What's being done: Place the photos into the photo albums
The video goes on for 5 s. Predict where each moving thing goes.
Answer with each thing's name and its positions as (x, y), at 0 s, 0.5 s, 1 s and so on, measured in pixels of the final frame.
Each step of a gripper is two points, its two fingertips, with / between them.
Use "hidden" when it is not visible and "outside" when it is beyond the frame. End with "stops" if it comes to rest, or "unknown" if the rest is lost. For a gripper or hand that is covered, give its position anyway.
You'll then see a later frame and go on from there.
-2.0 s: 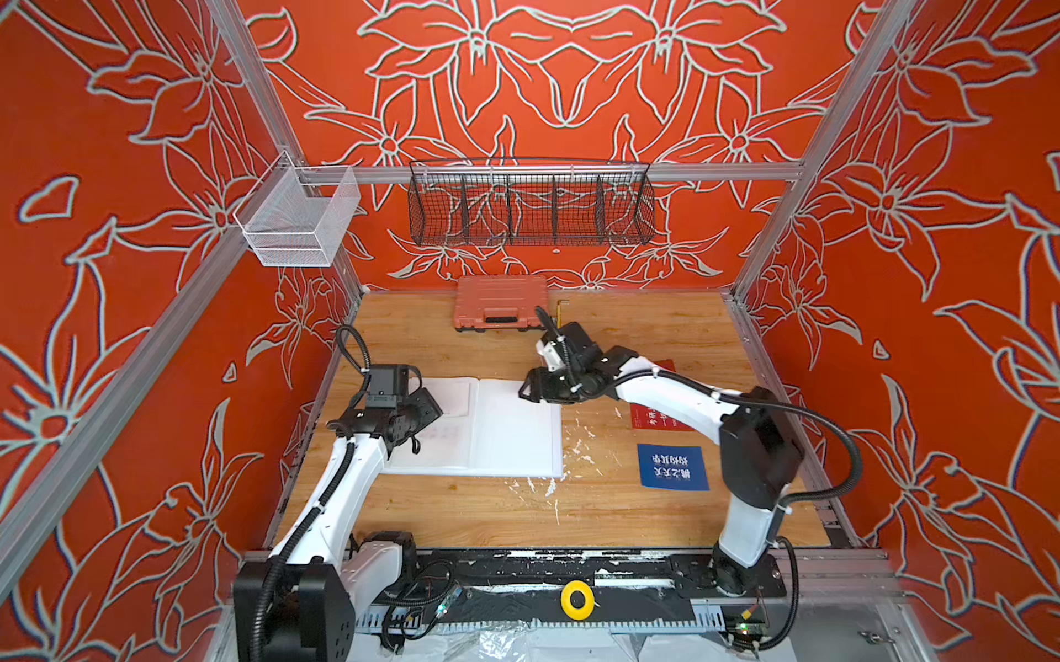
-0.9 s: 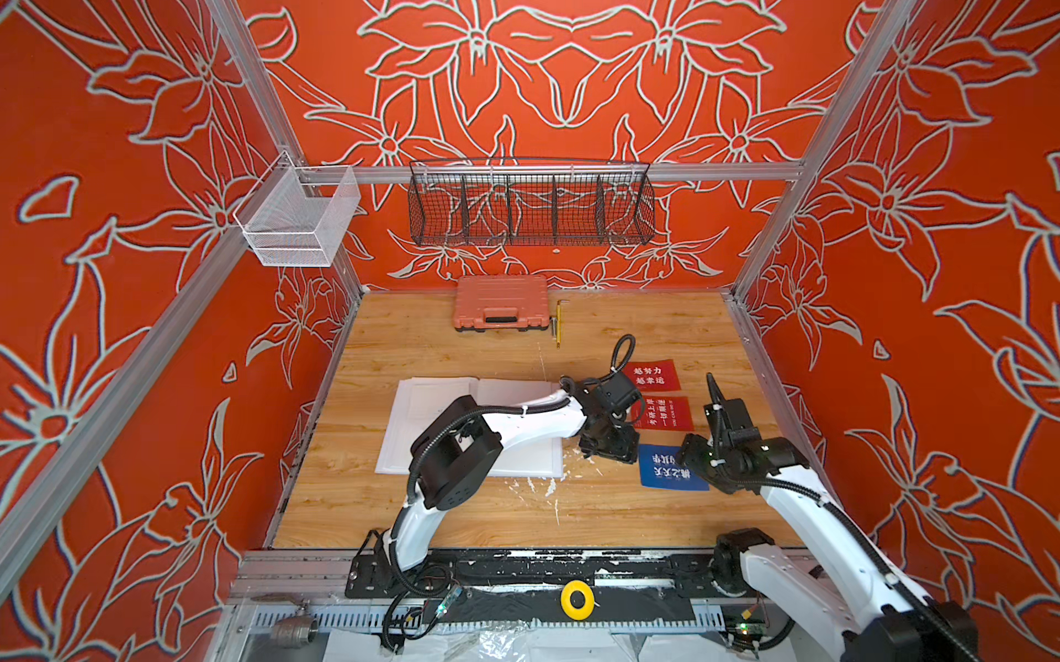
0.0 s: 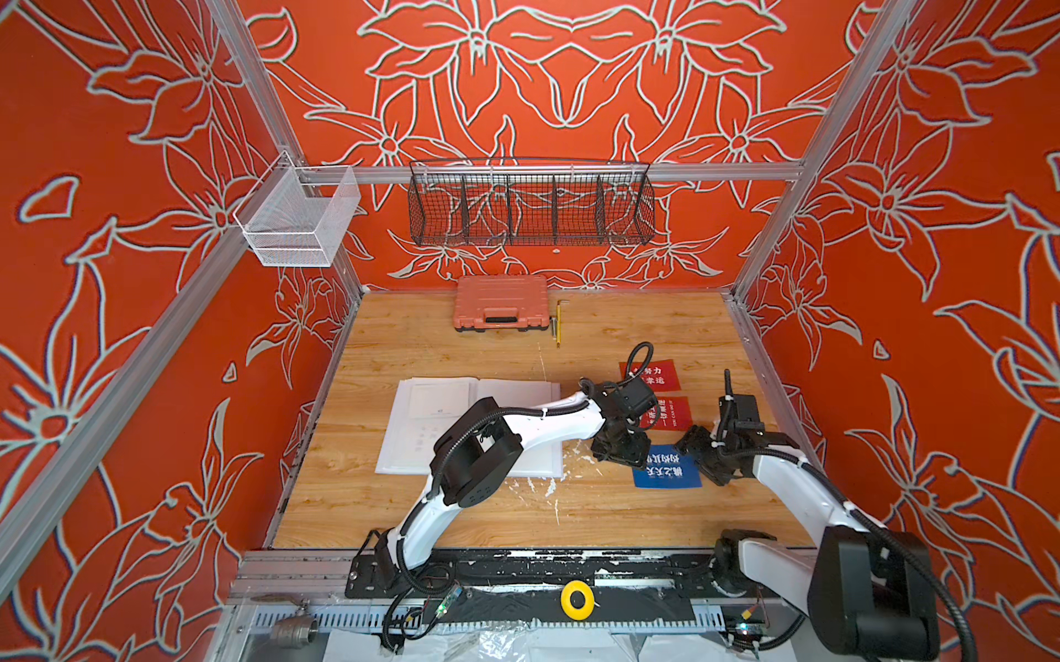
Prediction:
blue photo card with white text: (666, 467) (661, 465) (661, 465) (646, 465) (628, 462) (619, 460) (614, 456) (611, 445) (609, 434) (608, 423) (563, 427)
left gripper: (643, 455)/(639, 465) (639, 453)/(636, 463) (638, 455)/(634, 465) (627, 454)/(624, 462) (616, 447)/(613, 455) (609, 445)/(605, 454) (603, 443)/(600, 451) (594, 436)/(591, 445) (572, 416)/(571, 427) (551, 396)/(551, 409) (476, 400)/(480, 415)
right gripper: (681, 442)/(689, 458) (669, 452)/(677, 467) (679, 445)/(686, 462) (656, 447)/(662, 462) (639, 449)/(646, 462) (636, 451)/(643, 462) (633, 449)/(637, 458) (626, 440)/(630, 447) (628, 432)/(630, 438) (629, 424)/(631, 429) (584, 426)/(586, 431)

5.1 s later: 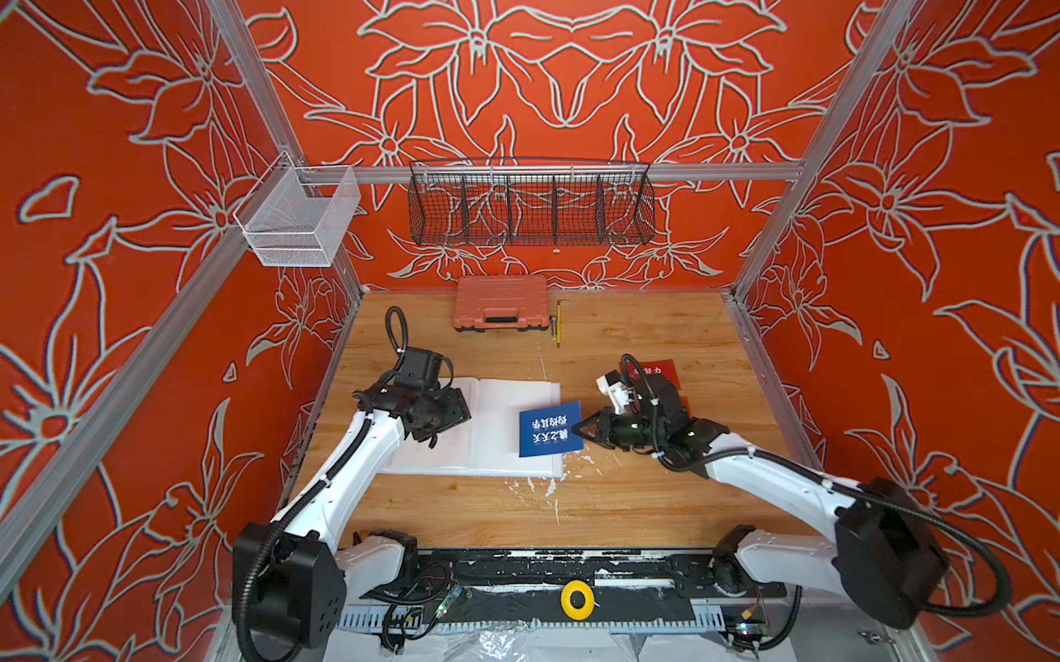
blue photo card with white text: (552, 429) (515, 434) (497, 434) (485, 442) (464, 437) (444, 442) (444, 442) (442, 442) (437, 444) stops
left gripper: (459, 402)/(464, 417) (429, 414)/(436, 425) (417, 417)/(422, 427) (411, 424)/(414, 434) (414, 429)/(416, 439) stops
right gripper: (573, 427)/(575, 432) (535, 432)/(537, 437) (518, 432)/(520, 437) (507, 440)/(508, 445) (484, 434)/(485, 439) (464, 442)/(465, 447) (470, 439)/(470, 450) (462, 436)/(461, 449) (452, 437)/(451, 450) stops

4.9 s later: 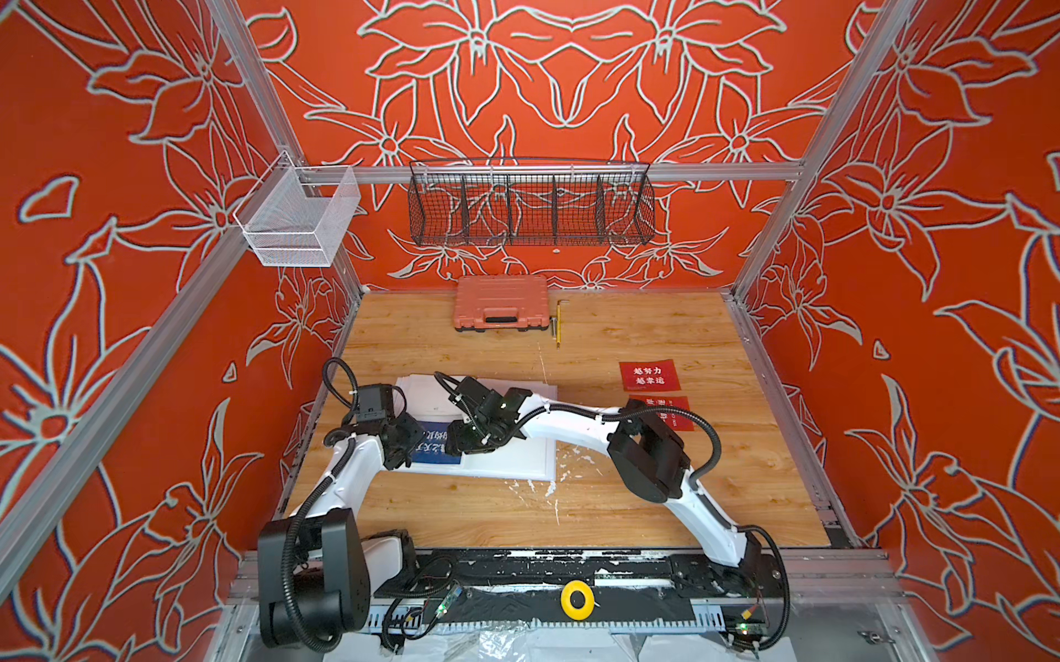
left gripper: (416, 432)/(416, 442) (416, 432)/(416, 442) (422, 420)/(423, 432) (449, 396)/(455, 407) (493, 406)/(492, 416) (537, 416)/(530, 425) (537, 443)/(528, 448) (536, 457)/(526, 460) (537, 458)/(527, 461) (530, 453)/(519, 456) (523, 449)/(512, 451)
right gripper: (449, 437)/(447, 450) (442, 430)/(441, 445) (485, 424)/(481, 437) (562, 399)/(560, 412) (601, 400)/(602, 414) (639, 402)/(645, 415) (625, 408)/(633, 421) (610, 413)/(618, 425) (604, 414)/(611, 425) (587, 415)/(593, 425) (570, 417)/(575, 425)

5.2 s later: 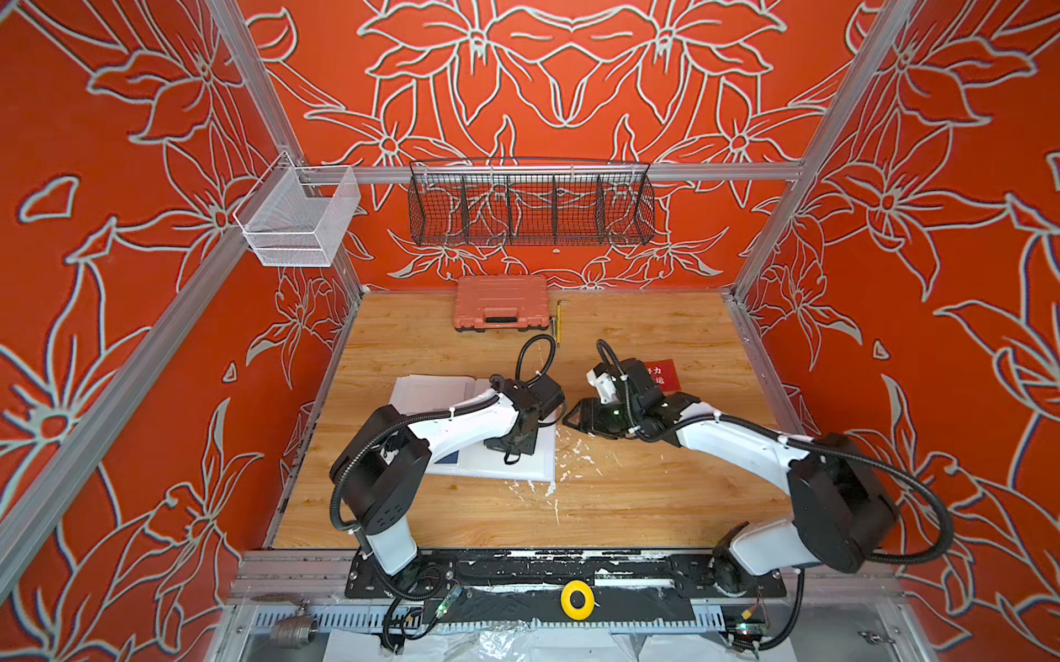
left gripper: (520, 447)/(508, 449) (529, 459)/(517, 459) (535, 463)/(523, 463) (535, 462)/(524, 462) (537, 463)/(525, 463) (536, 463)/(524, 463) (534, 463)/(522, 463) (528, 461)/(516, 461) (516, 460)/(504, 460) (495, 457)/(484, 457) (478, 452)/(466, 452)
right gripper: (563, 417)/(568, 425) (554, 415)/(558, 424) (560, 409)/(563, 419) (559, 409)/(563, 419) (555, 412)/(558, 420) (555, 412)/(558, 420) (554, 412)/(558, 420) (549, 415)/(552, 422) (533, 421)/(536, 428) (515, 416)/(518, 423) (496, 413)/(499, 419)

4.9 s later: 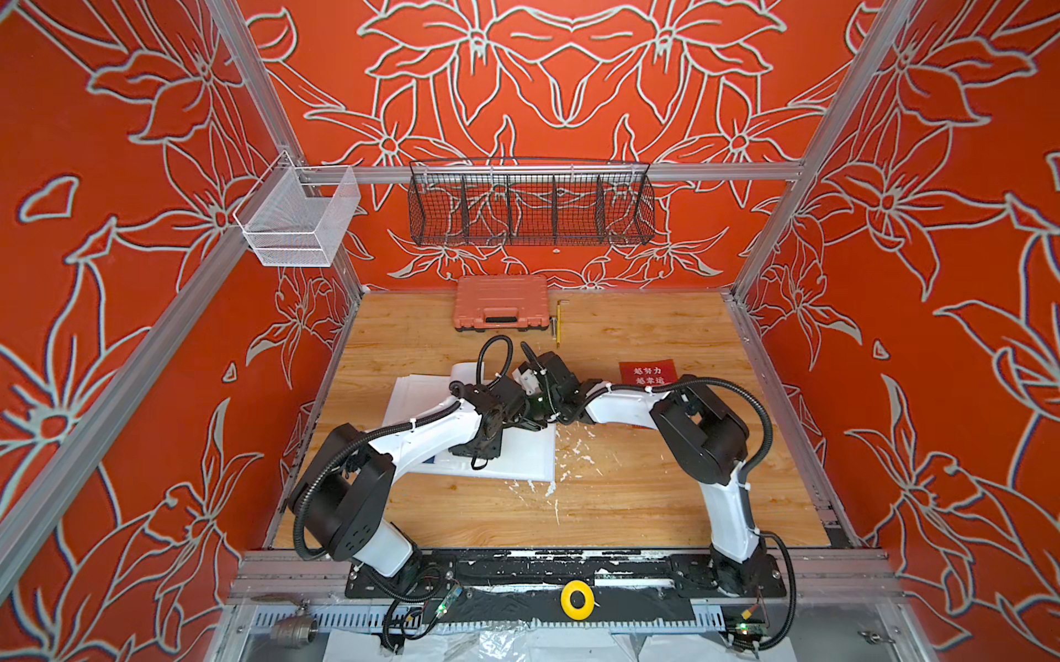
left gripper: (482, 453)/(470, 453) (457, 443)/(449, 446) (440, 422)/(444, 434) (510, 405)/(510, 418) (581, 399)/(578, 412) (624, 401)/(619, 410) stops
right gripper: (502, 414)/(505, 420) (472, 408)/(476, 415) (462, 400)/(467, 409) (534, 382)/(541, 392) (614, 376)/(623, 387) (674, 392)/(686, 405) (684, 401)/(694, 414) (677, 399)/(688, 414) (673, 402)/(684, 416) (670, 406)/(682, 421) (666, 409)/(677, 424)

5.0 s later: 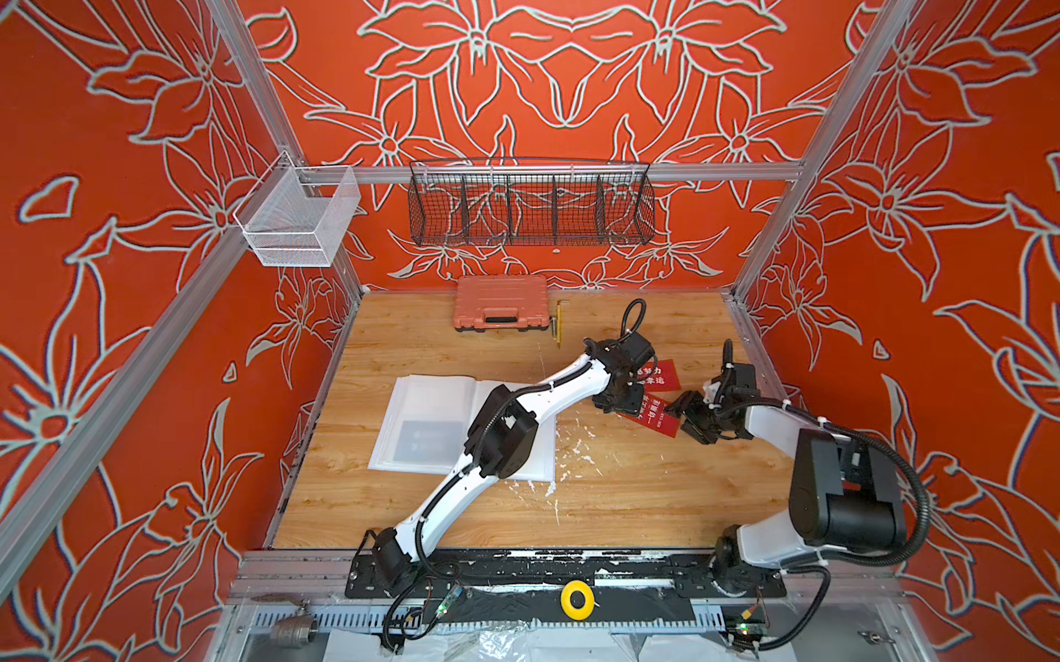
red photo card with dense white text: (651, 414) (647, 411) (643, 409) (639, 407) (635, 406) (634, 403) (640, 399) (634, 405) (595, 414) (534, 435) (497, 447)
left gripper: (629, 404)/(623, 410) (626, 404)/(620, 411) (623, 405)/(616, 412) (616, 392)/(609, 399) (619, 391)/(612, 397) (619, 391)/(613, 397) (616, 392)/(610, 399) (592, 395)/(586, 404) (528, 383)/(527, 396) (467, 403)/(470, 415) (431, 415)/(436, 427)
right gripper: (666, 409)/(677, 424) (661, 406)/(673, 422) (657, 404)/(668, 421) (654, 405)/(666, 420) (653, 405)/(663, 422) (651, 405)/(661, 421) (656, 407)/(660, 413) (655, 413)/(658, 418) (617, 420)/(619, 425) (554, 436)/(556, 441) (517, 445)/(518, 450)

